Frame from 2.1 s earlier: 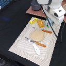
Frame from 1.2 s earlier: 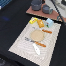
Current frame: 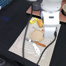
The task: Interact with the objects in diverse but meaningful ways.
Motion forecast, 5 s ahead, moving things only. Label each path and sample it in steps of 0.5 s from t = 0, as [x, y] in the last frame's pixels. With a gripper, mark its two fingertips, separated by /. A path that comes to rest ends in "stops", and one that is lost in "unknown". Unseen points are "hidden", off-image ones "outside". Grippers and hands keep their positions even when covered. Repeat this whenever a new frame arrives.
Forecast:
robot gripper: [44, 36]/[44, 28] [37, 41]/[40, 33] [34, 44]/[40, 37] [32, 45]/[40, 38] [30, 47]/[39, 41] [30, 48]/[39, 43] [31, 50]/[40, 45] [31, 51]/[40, 47] [33, 51]/[40, 48] [35, 50]/[39, 48] [37, 50]/[42, 48]

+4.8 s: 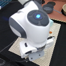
robot gripper: [36, 51]/[40, 49] [39, 47]/[44, 45] [44, 38]/[49, 36] [46, 33]/[50, 30] [44, 33]/[48, 30] [42, 33]/[46, 31] [40, 33]/[43, 31] [39, 34]/[42, 31] [37, 34]/[41, 32] [36, 36]/[39, 34] [34, 37]/[41, 32]

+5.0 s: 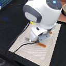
robot gripper: [34, 37]/[41, 32] [37, 32]/[44, 27] [40, 21]/[47, 16] [39, 19]/[46, 15] [38, 20]/[46, 16] [37, 21]/[45, 18] [37, 21]/[45, 18] [37, 22]/[45, 20] [37, 24]/[45, 21] [37, 25]/[44, 22] [38, 24]/[44, 22]

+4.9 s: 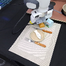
golden toy bread loaf: [41, 24] [41, 23] [41, 23] [37, 28] [32, 35] [29, 41] [28, 47] [28, 50] stops
robot gripper: [38, 25]/[44, 22] [38, 24]/[44, 22] [38, 23]/[45, 22] [34, 28]/[41, 28] [28, 34]/[36, 35] [25, 40]/[33, 41] [24, 45]/[33, 46] [22, 47]/[34, 49] [23, 46]/[37, 47] [23, 39]/[37, 40] [22, 30]/[35, 31]

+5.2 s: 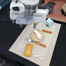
robot gripper: [21, 27]/[34, 28] [23, 20]/[35, 20] [26, 17]/[36, 17] [28, 14]/[38, 14] [28, 13]/[38, 14] [29, 13]/[38, 15] [30, 14]/[38, 17] [30, 15]/[38, 18] [30, 17]/[37, 20] [30, 19]/[37, 22] [32, 20]/[36, 23]

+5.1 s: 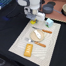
yellow toy butter block: [34, 21] [35, 21] [37, 14] [38, 11] [37, 13] [34, 17] [31, 21] [26, 27] [22, 33] [20, 39] [18, 44]
robot gripper: [32, 21]/[36, 23] [33, 20]/[37, 22] [35, 14]/[39, 15] [35, 12]/[40, 11] [34, 15]/[39, 12] [32, 18]/[36, 16] [28, 23]/[33, 20] [23, 28]/[28, 25] [19, 34]/[24, 31] [17, 40]/[23, 37] [15, 45]/[21, 42]

